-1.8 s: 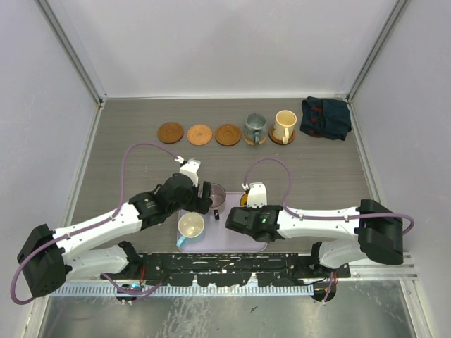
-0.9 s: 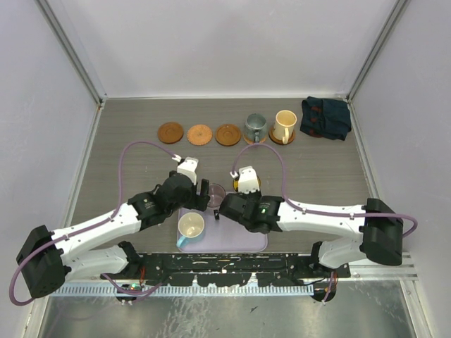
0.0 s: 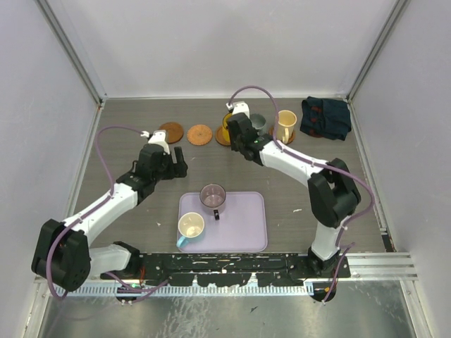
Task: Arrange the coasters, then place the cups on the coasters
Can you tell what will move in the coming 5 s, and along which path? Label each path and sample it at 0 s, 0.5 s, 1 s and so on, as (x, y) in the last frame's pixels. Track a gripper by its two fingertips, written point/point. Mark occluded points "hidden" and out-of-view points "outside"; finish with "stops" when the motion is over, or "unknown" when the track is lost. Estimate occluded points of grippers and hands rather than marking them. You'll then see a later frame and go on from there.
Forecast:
robot's right gripper: (235, 141)/(239, 140) (229, 135)/(232, 134) (226, 136)/(230, 135) (226, 138)/(230, 137) (228, 137)/(232, 136) (228, 137)/(231, 136) (228, 139)/(231, 138) (228, 139)/(231, 138) (224, 139)/(234, 137) (221, 141)/(235, 139) (221, 135)/(239, 132)

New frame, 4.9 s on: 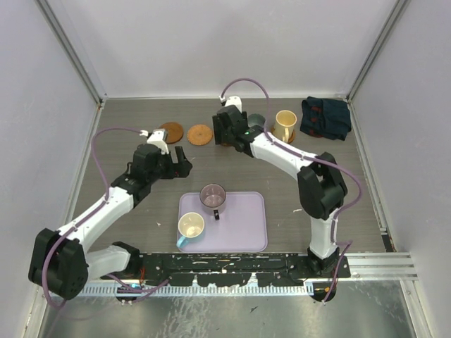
translucent purple mug: (213, 199) (213, 199) (213, 199) (213, 199) (212, 199) (216, 197) (218, 196) (216, 195) (210, 183) (201, 153) (192, 131)
robot's left gripper: (170, 165)/(191, 165) (190, 183)/(211, 189) (198, 197)/(219, 206) (200, 203)/(221, 213) (195, 204)/(216, 213) (201, 206)/(213, 213) (206, 204)/(211, 207) (208, 206)/(210, 207) (199, 198)/(202, 199) (194, 167)/(197, 168) (186, 145)/(189, 145)
robot's right gripper: (220, 136)/(237, 133) (235, 140)/(254, 138) (239, 145)/(259, 144) (240, 147)/(259, 146) (240, 147)/(259, 147) (238, 148)/(257, 148) (237, 148)/(256, 148) (237, 148)/(256, 148) (238, 149)/(256, 149) (247, 159)/(265, 159) (275, 158)/(291, 162)

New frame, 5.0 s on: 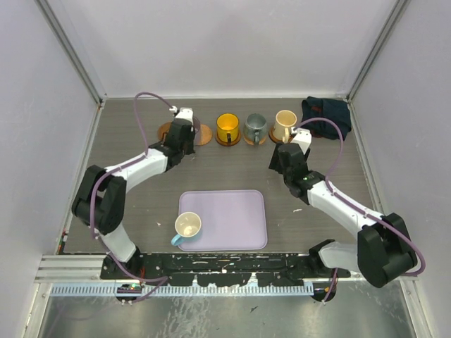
robot's left gripper: (187, 143)/(190, 143) (192, 137)/(195, 137) (195, 132)/(198, 132) (196, 139)/(198, 139) (197, 139)/(200, 139) (198, 139)/(200, 139) (197, 139)/(200, 139) (197, 139)/(199, 139) (196, 139)/(199, 139) (197, 140)/(199, 140) (191, 138)/(206, 137)
robot's right gripper: (275, 158)/(291, 162) (273, 158)/(289, 161) (271, 158)/(287, 161) (270, 159)/(286, 162) (270, 160)/(285, 162) (269, 161)/(284, 163) (269, 161)/(284, 164) stops

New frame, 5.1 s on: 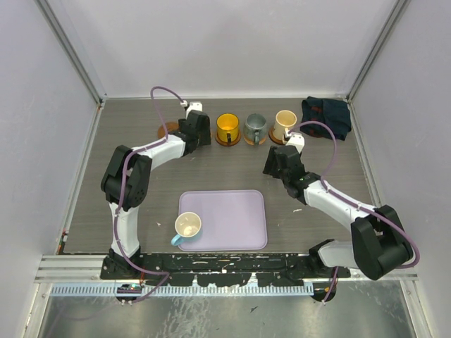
light blue mug with cream interior: (187, 228) (187, 228) (187, 228) (187, 228) (187, 228) (187, 228) (187, 228) (190, 224) (193, 220) (194, 218) (194, 216)
robot's left gripper: (191, 138)/(206, 137) (184, 140)/(205, 138) (167, 148)/(191, 147) (163, 182)/(187, 186) (165, 214)/(187, 219) (165, 231)/(186, 235) (164, 241)/(184, 243) (169, 237)/(184, 238) (176, 232)/(190, 235) (181, 230)/(191, 233) (181, 230)/(193, 233)
robot's right gripper: (267, 164)/(282, 166) (267, 164)/(281, 167) (267, 164)/(282, 167) (264, 167)/(279, 170) (262, 166)/(277, 168) (261, 165)/(276, 168) (261, 165)/(275, 168) (260, 166)/(274, 168) stops

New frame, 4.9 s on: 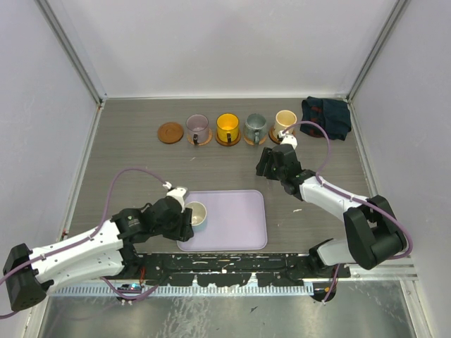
light blue mug with cream interior: (194, 217) (192, 213) (192, 209) (190, 189) (173, 164) (171, 139) (169, 120) (168, 119) (168, 124) stops
robot's left gripper: (181, 230)/(193, 233) (185, 228)/(187, 228) (184, 222)/(186, 223) (183, 202)/(185, 202) (169, 179)/(171, 179) (168, 149)/(170, 149) (167, 129)/(169, 129) (166, 128)/(168, 128) (165, 134)/(167, 134) stops
robot's right gripper: (258, 167)/(271, 169) (258, 167)/(271, 170) (258, 168)/(271, 171) (259, 170)/(272, 172) (262, 172)/(276, 174) (264, 172)/(277, 174) (264, 173)/(278, 175) (264, 174)/(277, 176) stops

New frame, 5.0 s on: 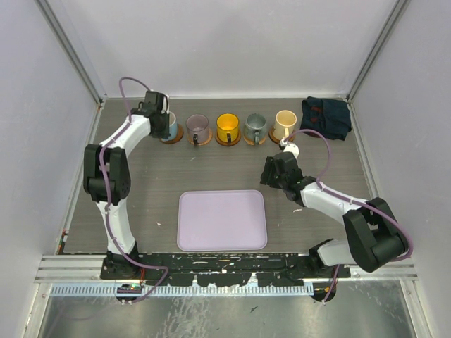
robot's left gripper: (164, 137)/(166, 137) (163, 140)/(166, 140) (163, 139)/(166, 139) (164, 138)/(166, 138) (160, 139)/(171, 138) (157, 139)/(173, 138) (145, 130)/(165, 129) (134, 158)/(156, 154) (129, 173)/(152, 166) (114, 182)/(140, 173) (110, 185)/(136, 174)
robot's right gripper: (262, 176)/(275, 178) (262, 177)/(275, 179) (261, 177)/(274, 179) (261, 178)/(274, 180) (260, 178)/(273, 180) (260, 178)/(273, 180) (263, 176)/(276, 179) (294, 158)/(307, 164) (316, 154)/(330, 165) (323, 155)/(339, 167) (322, 154)/(340, 168)

